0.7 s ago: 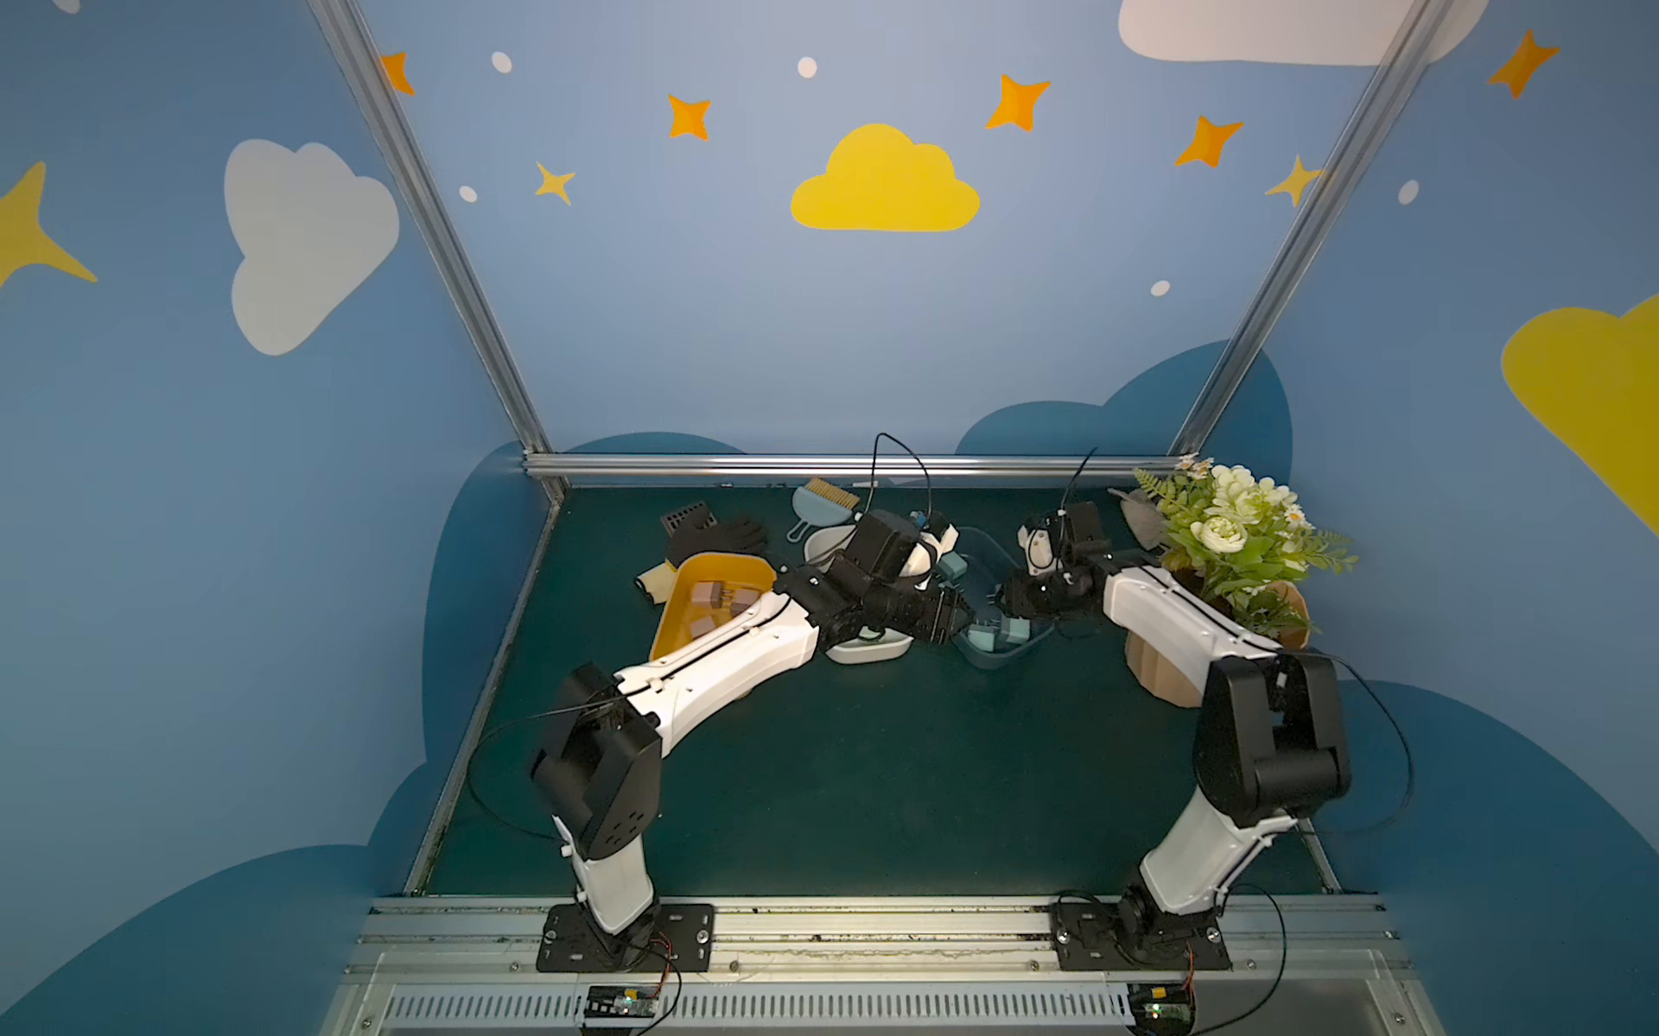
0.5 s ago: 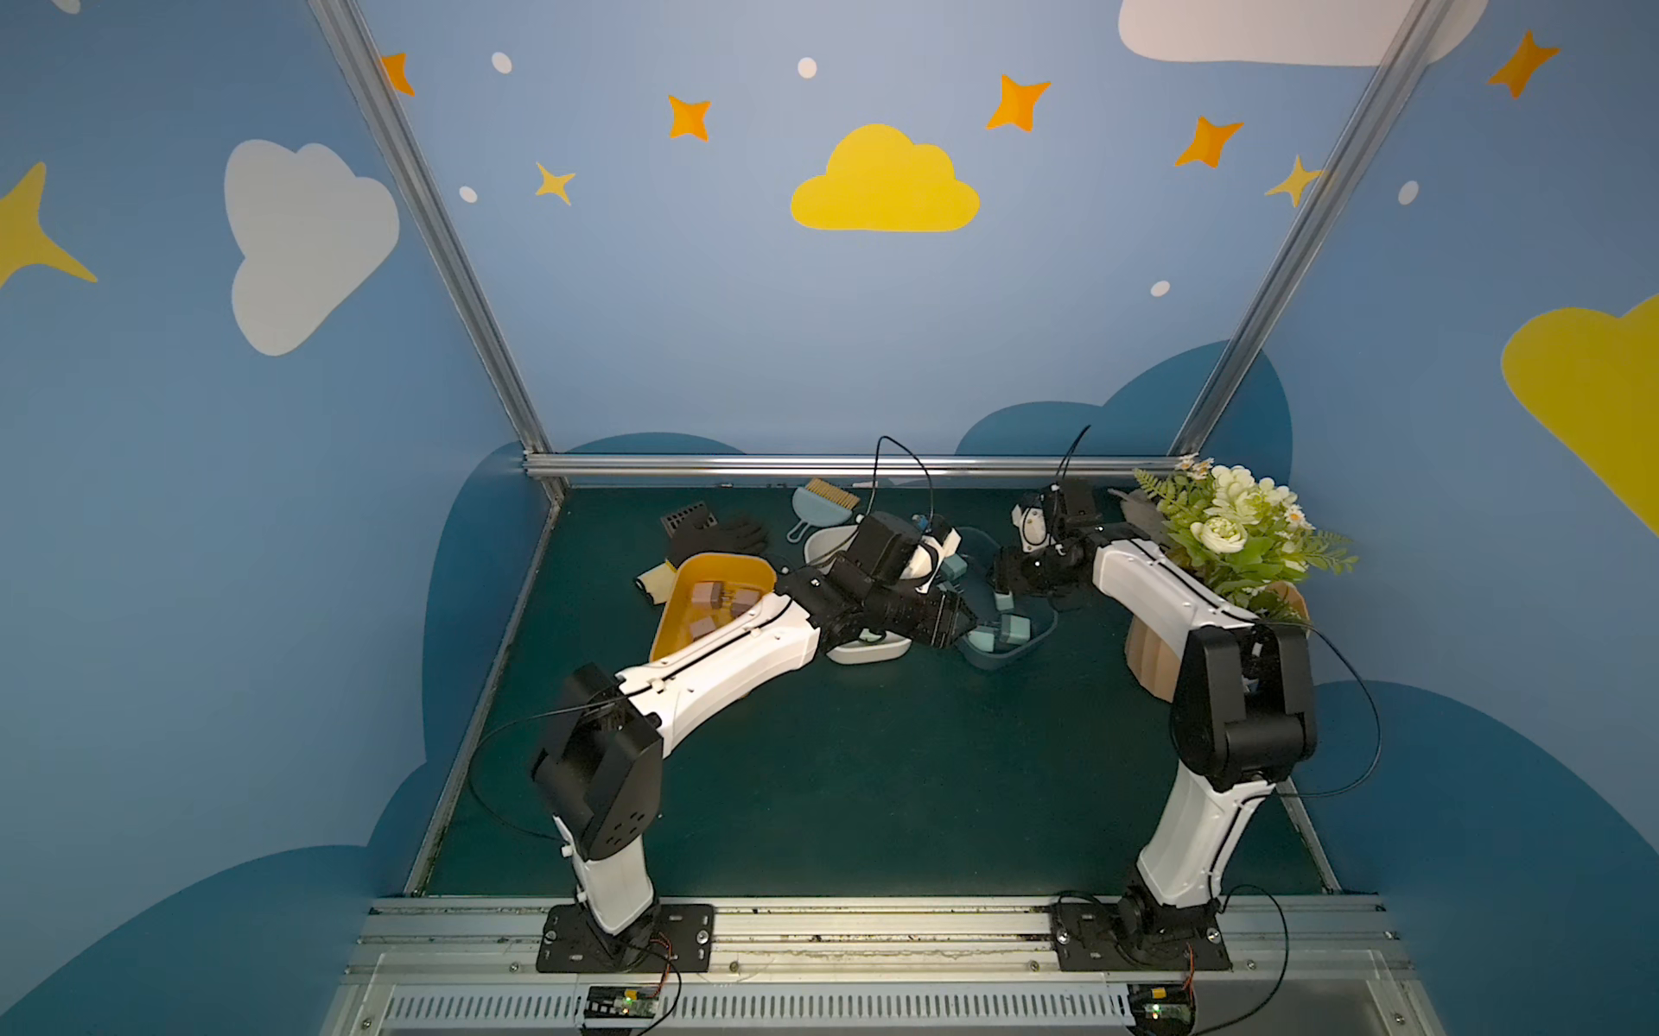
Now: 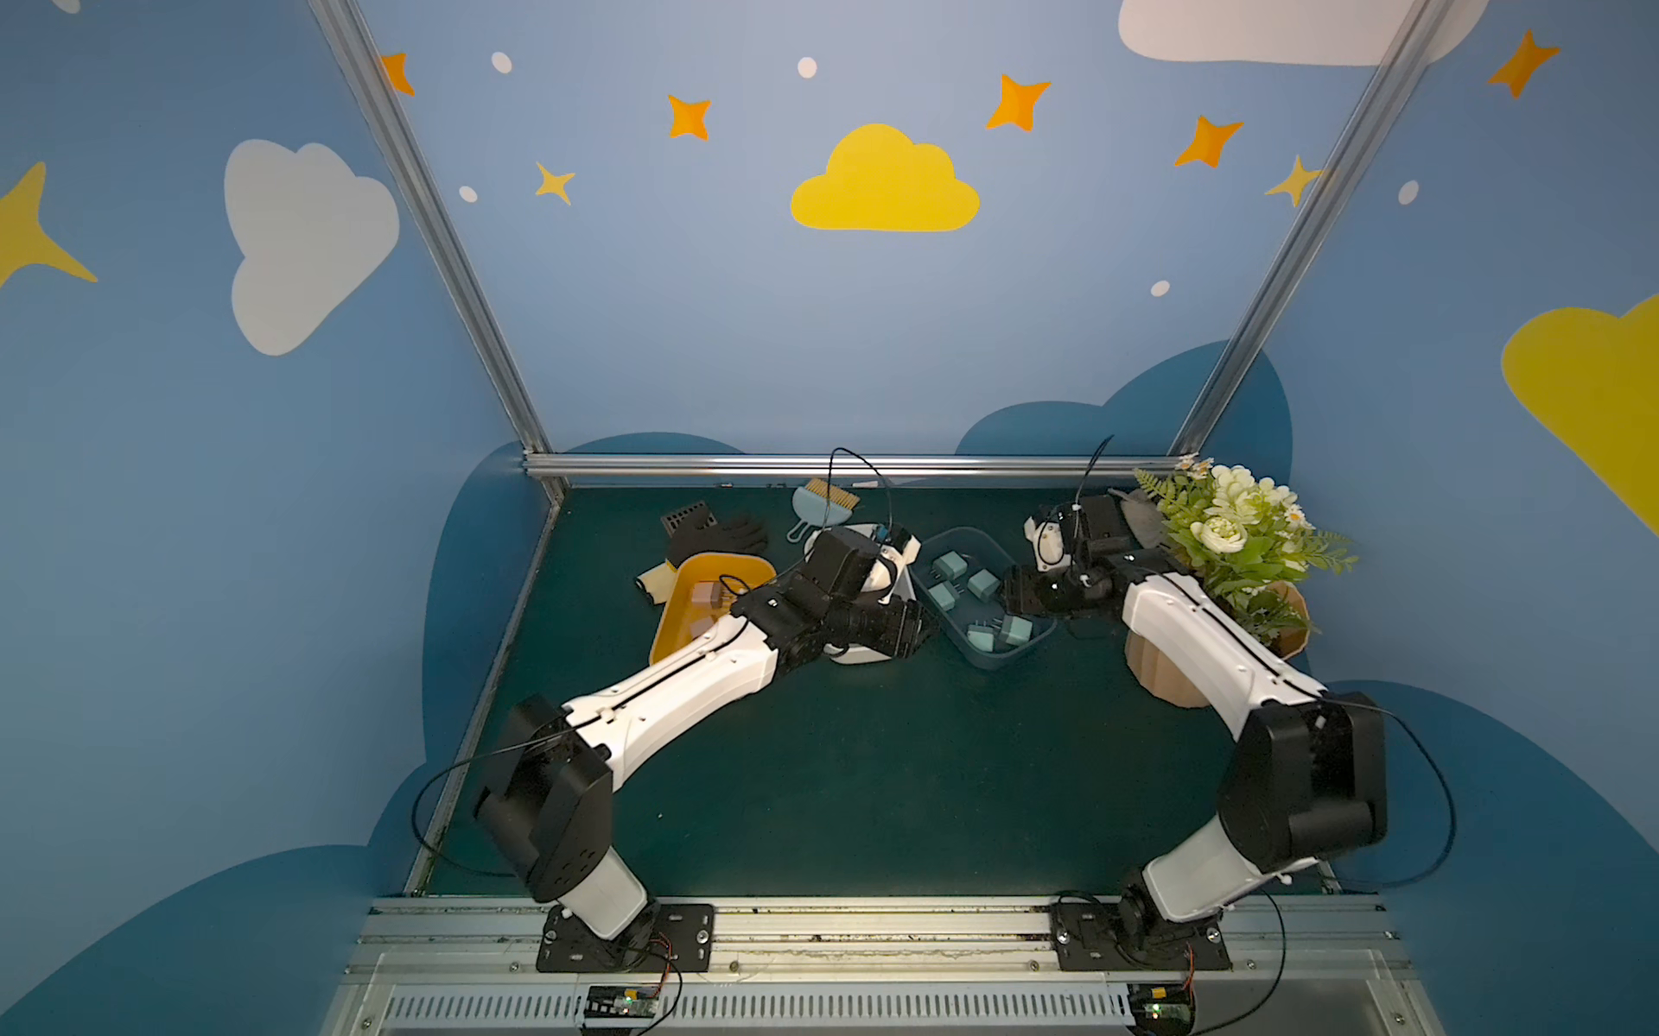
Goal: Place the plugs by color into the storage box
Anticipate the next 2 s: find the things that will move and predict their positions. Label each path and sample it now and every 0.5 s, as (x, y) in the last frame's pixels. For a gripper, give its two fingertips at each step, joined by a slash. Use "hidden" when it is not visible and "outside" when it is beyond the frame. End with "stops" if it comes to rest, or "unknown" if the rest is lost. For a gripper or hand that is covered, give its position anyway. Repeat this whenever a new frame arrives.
robot's left gripper: (902, 615)/(933, 623) (732, 588)/(776, 600) (665, 630)/(709, 636) (647, 624)/(705, 625) (648, 626)/(706, 626)
robot's right gripper: (999, 595)/(1036, 597) (1057, 641)/(1104, 645) (1062, 641)/(1111, 643) (1059, 631)/(1117, 634) (1065, 621)/(1124, 626)

